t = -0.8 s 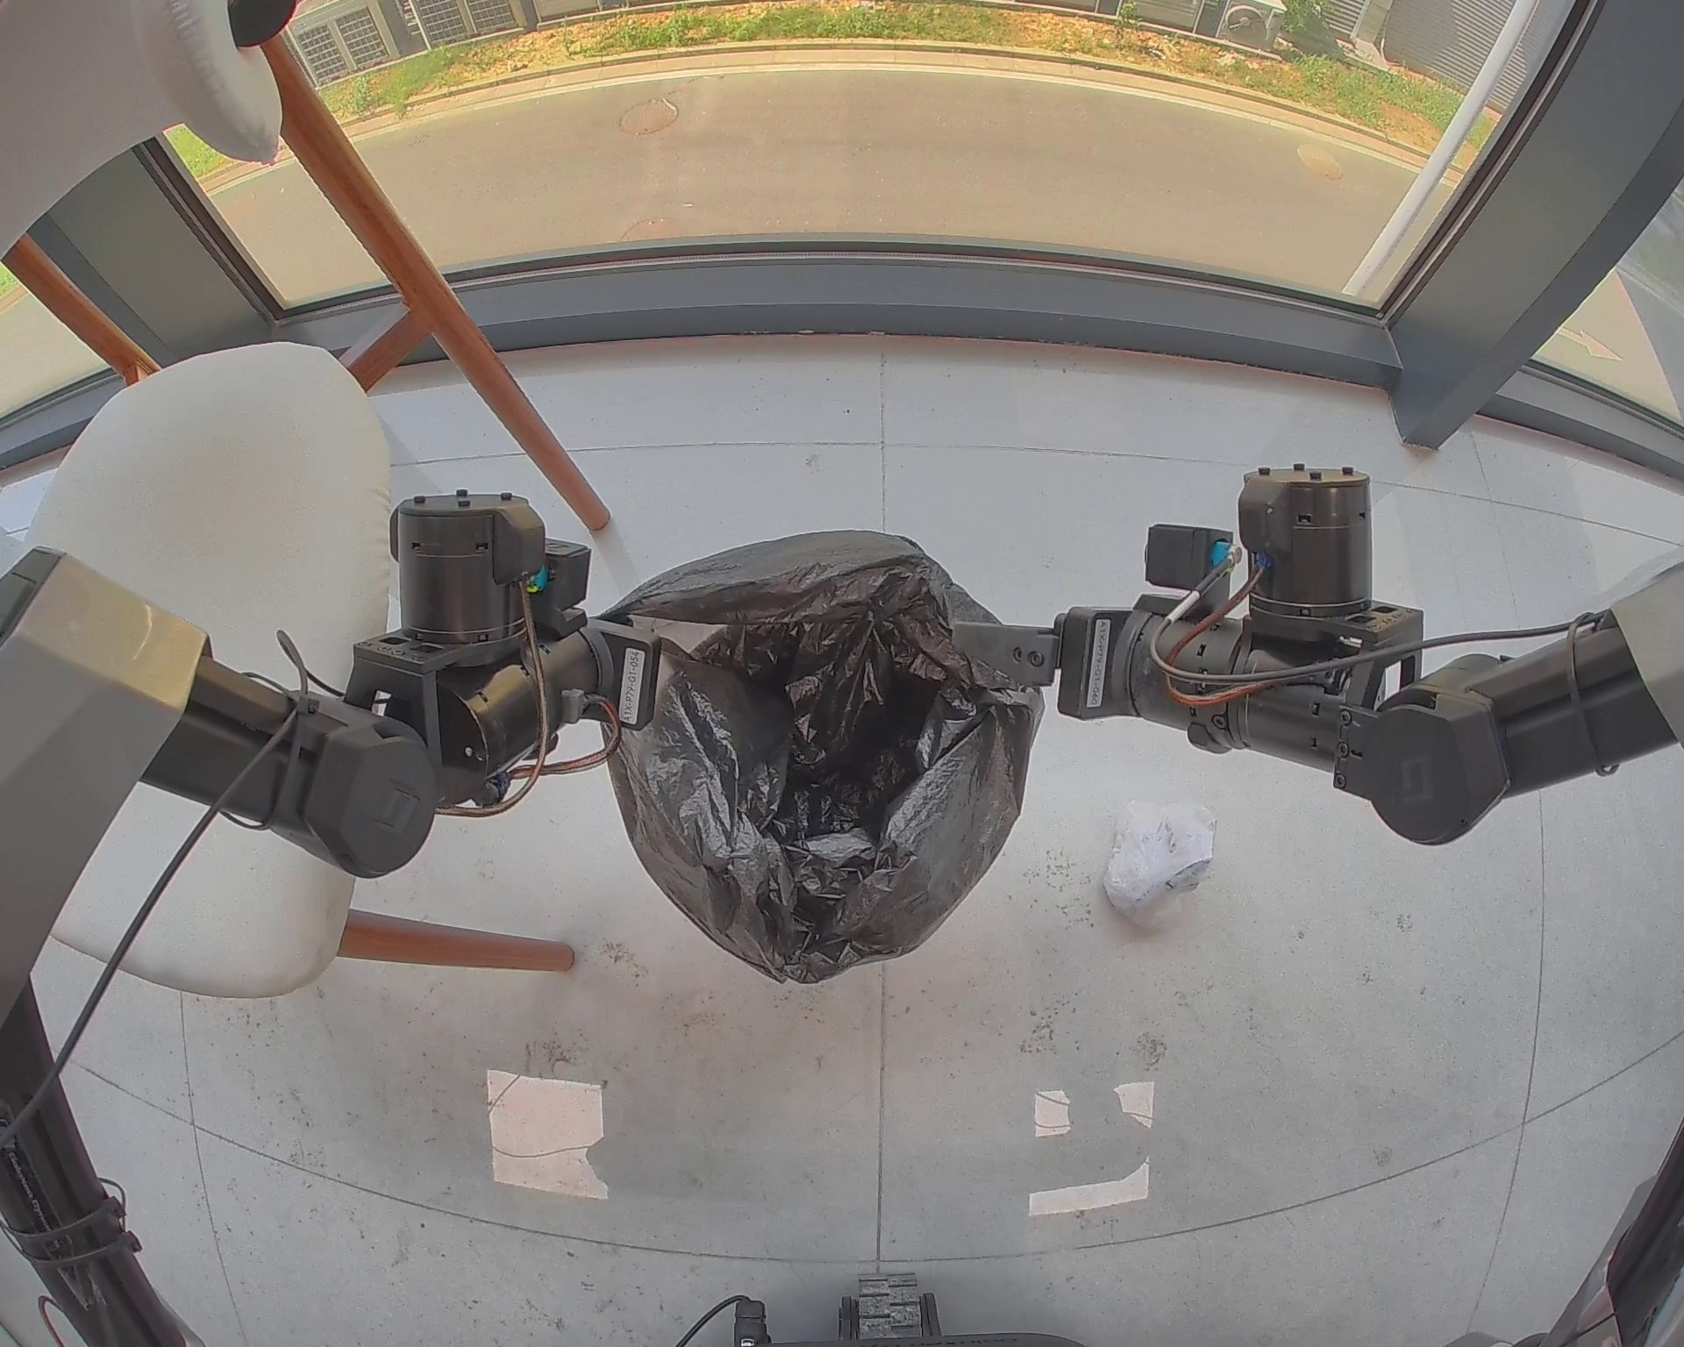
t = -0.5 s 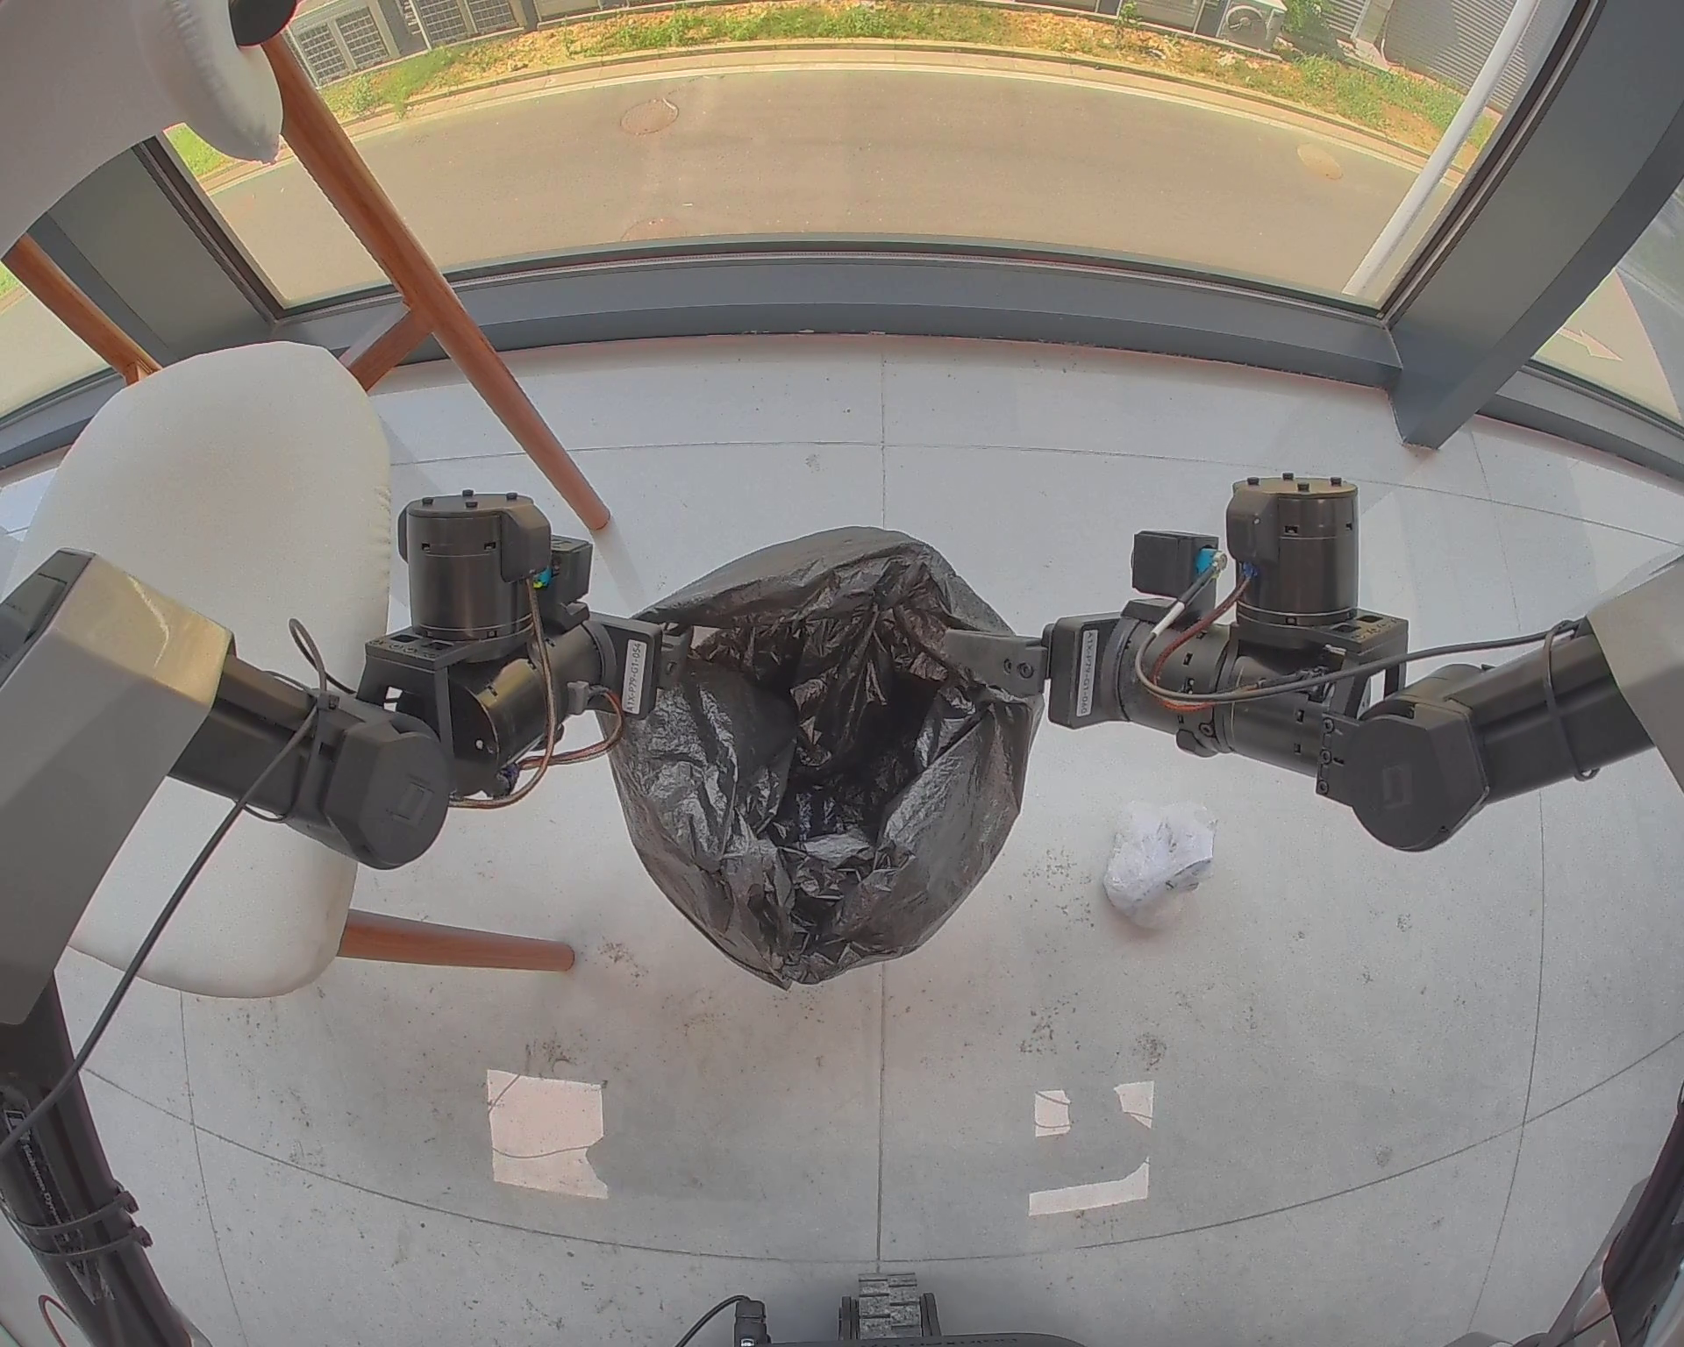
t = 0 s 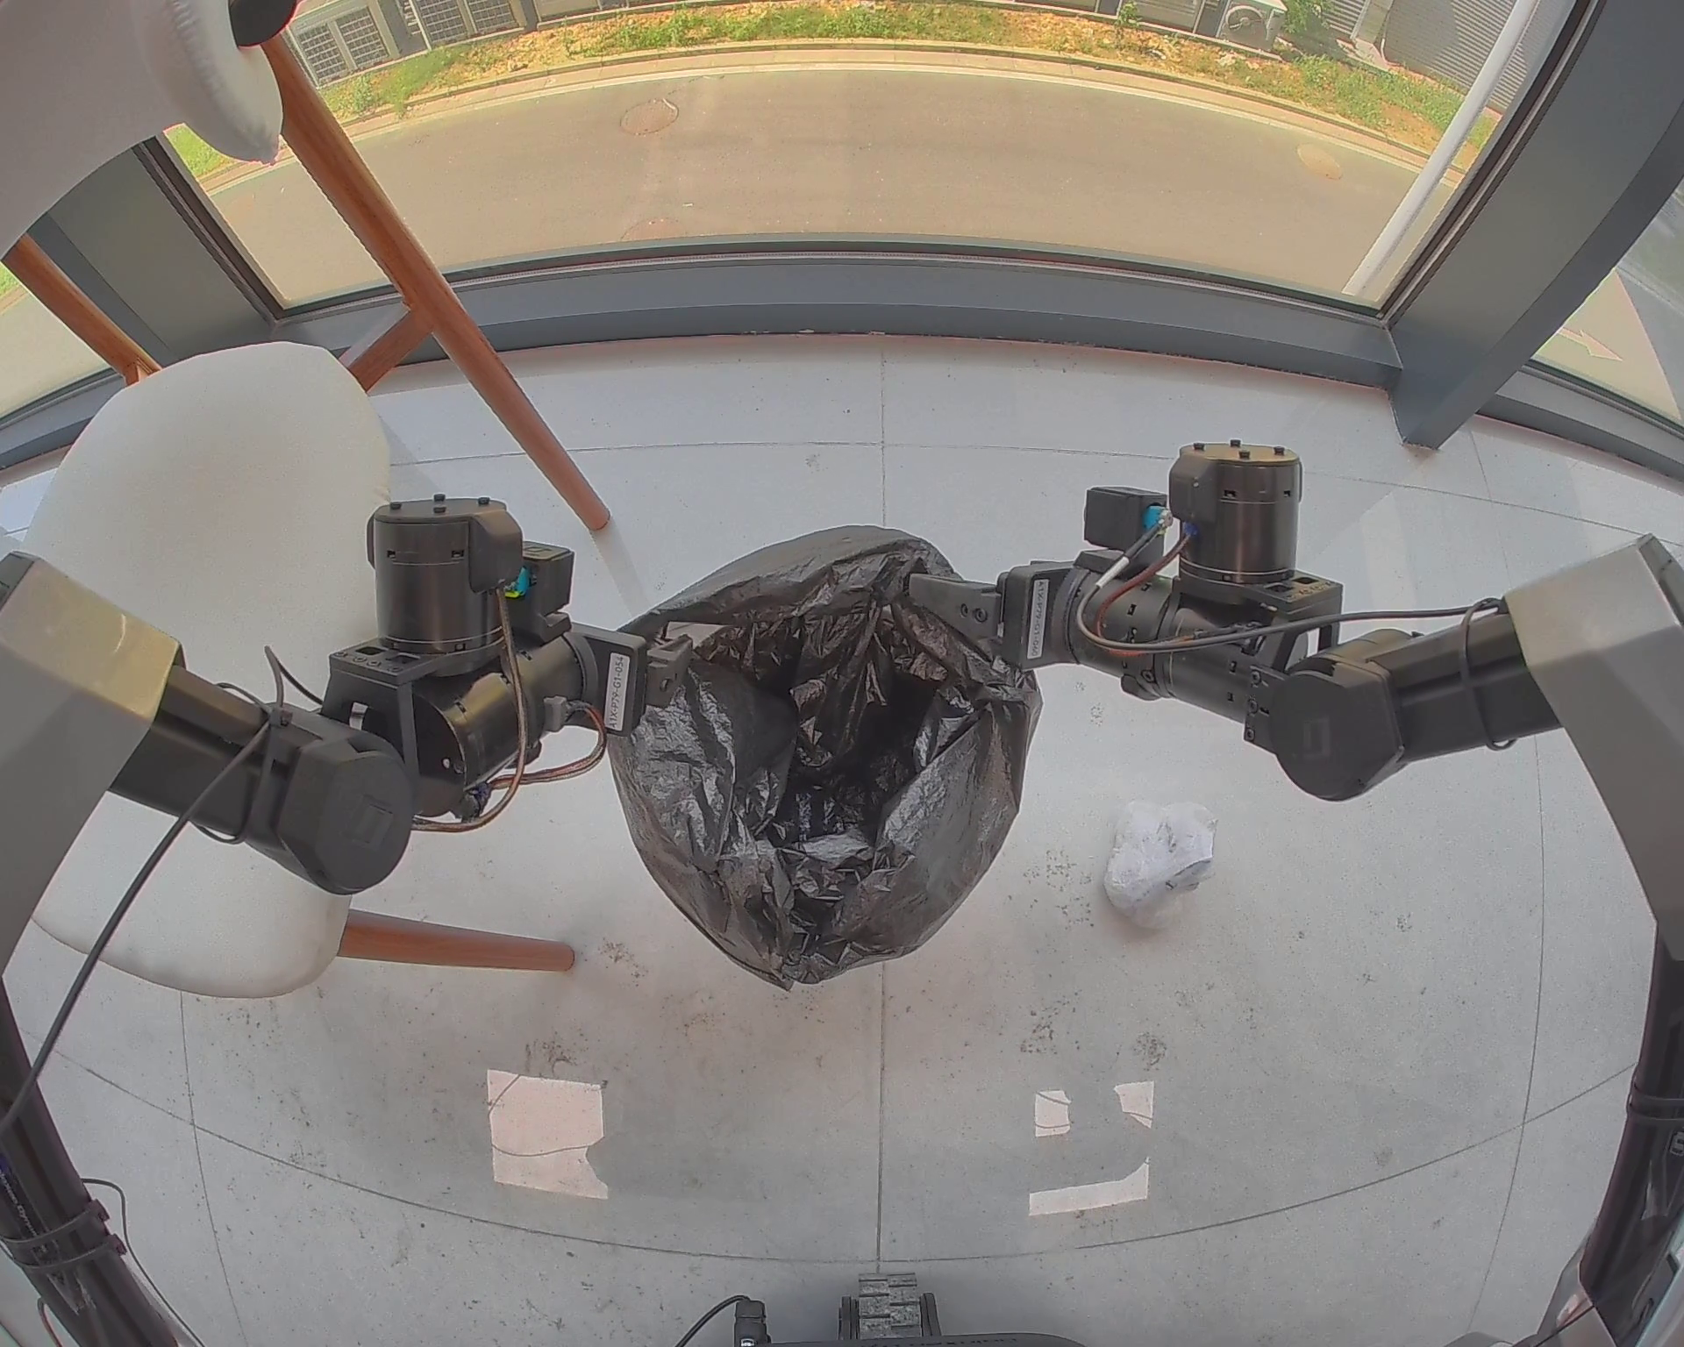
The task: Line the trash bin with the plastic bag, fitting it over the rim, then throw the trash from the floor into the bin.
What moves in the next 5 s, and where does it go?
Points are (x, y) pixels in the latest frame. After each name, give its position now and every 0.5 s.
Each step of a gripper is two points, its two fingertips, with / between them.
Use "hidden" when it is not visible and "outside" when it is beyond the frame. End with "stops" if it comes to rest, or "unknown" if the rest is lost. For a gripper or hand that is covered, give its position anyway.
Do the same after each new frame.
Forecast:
crumpled white paper ball: (1158, 860) (1158, 860) (1158, 860) (1158, 860) (1158, 860) (1158, 860) (1158, 860) (1158, 861) (1169, 832) (1187, 701) (1057, 705)
robot's left gripper: (542, 617)/(679, 647) (532, 616)/(672, 647) (533, 627)/(673, 660) (559, 638)/(700, 677) (606, 591)/(751, 628) (625, 627)/(772, 669) (621, 629)/(768, 671) (612, 649)/(759, 692) (602, 643)/(751, 683) (557, 628)/(712, 661) (484, 595)/(644, 622)
robot's right gripper: (915, 584)/(1030, 574) (924, 517)/(1032, 512) (1013, 520)/(1114, 539) (1239, 697)/(1326, 699) (1342, 734)/(1424, 731) (1388, 807)/(1463, 813) (1206, 822)/(1288, 845) (1144, 824)/(1226, 843) (1176, 843)/(1184, 845) (1220, 627)/(1228, 631) (987, 548)/(998, 550)

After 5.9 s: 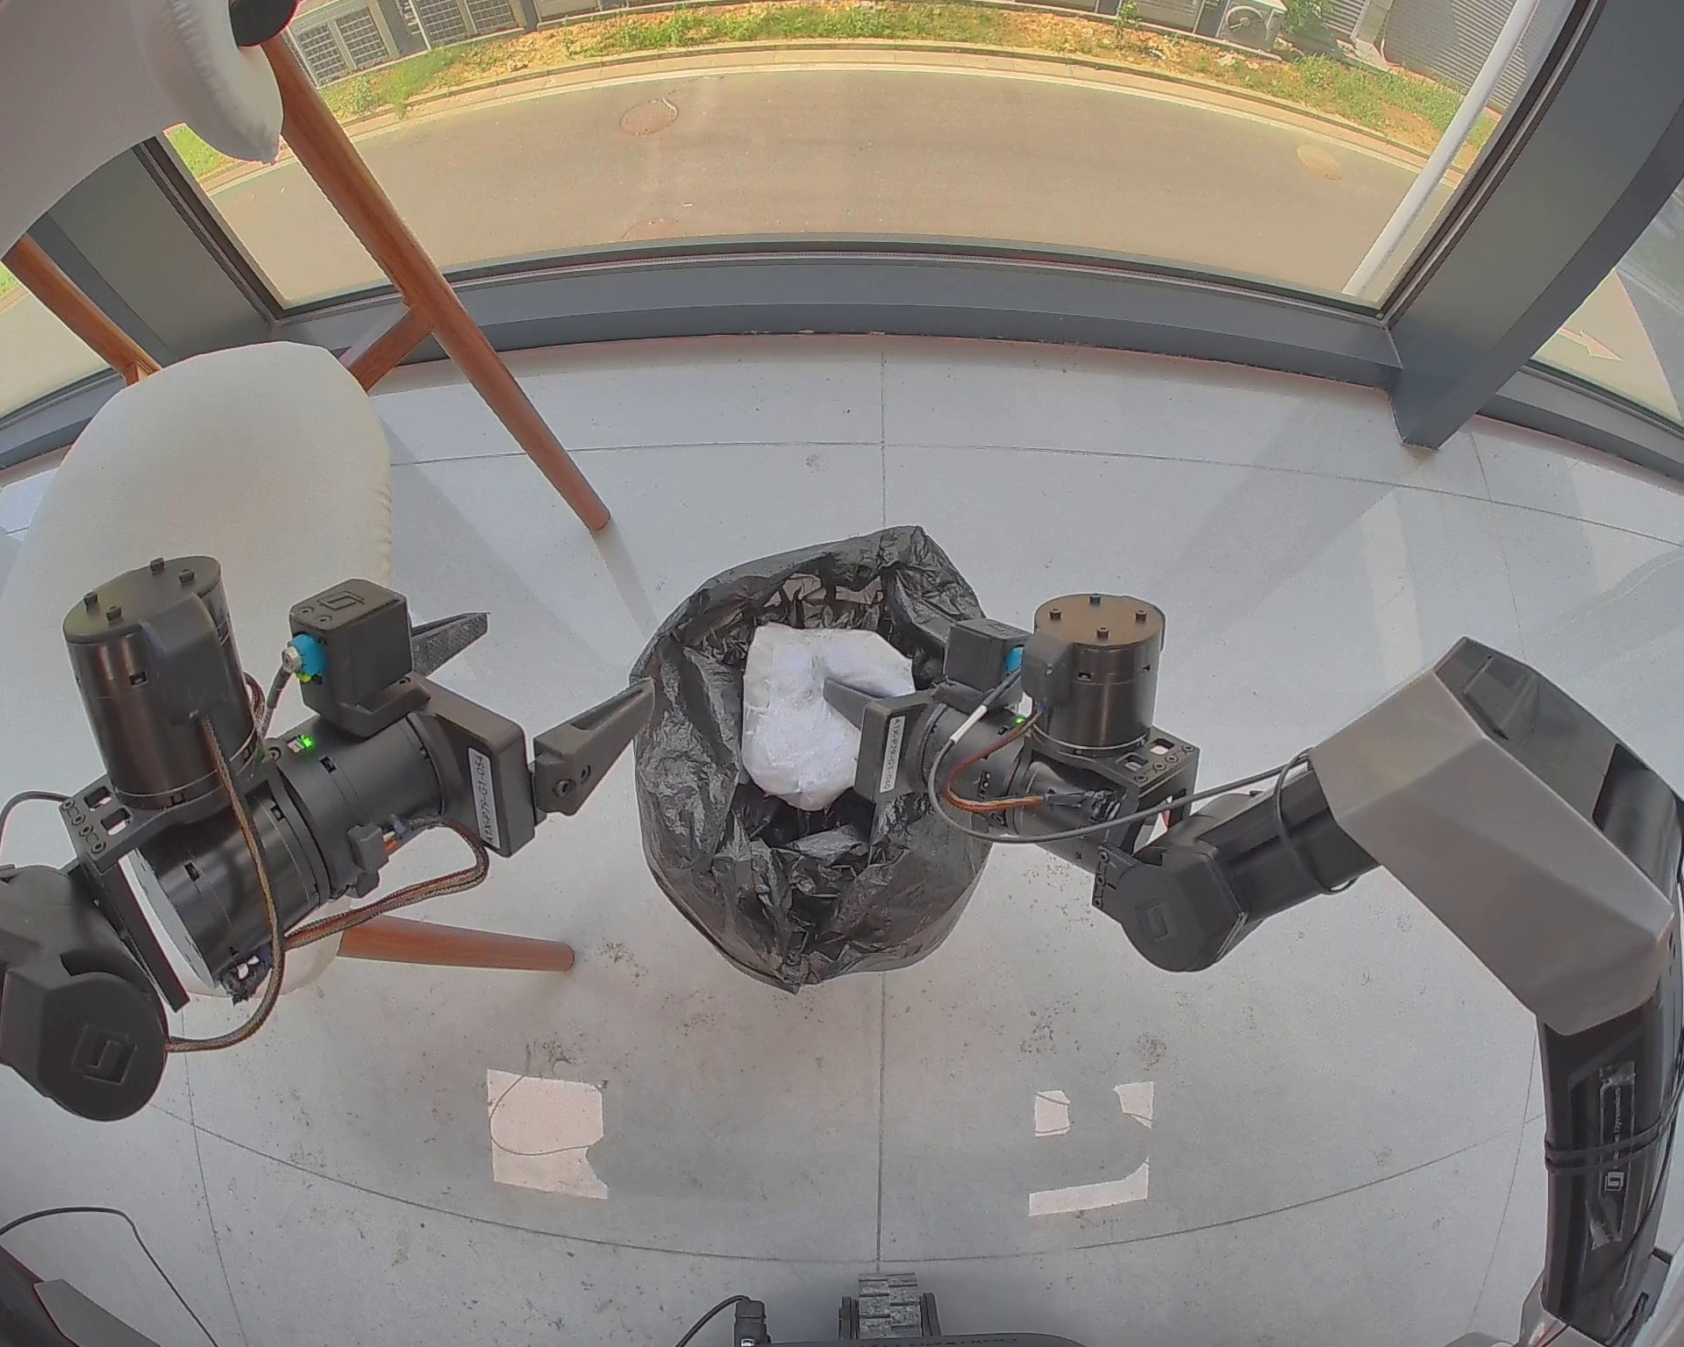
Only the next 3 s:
crumpled white paper ball: (824, 713) (826, 742) (828, 770) stops
robot's left gripper: (485, 630)/(643, 692) (480, 630)/(638, 693) (409, 609)/(569, 674) (116, 711)/(245, 778) (66, 1027)/(194, 1120) (79, 1119)/(194, 1178) (89, 1131)/(217, 1206)
robot's right gripper: (829, 689)/(840, 687) (789, 632)/(908, 619) (1072, 378)/(1196, 407) (1581, 554)/(1636, 572) (1662, 978)/outside (1590, 1104)/(1679, 1049) (1580, 1129)/(1671, 1064)

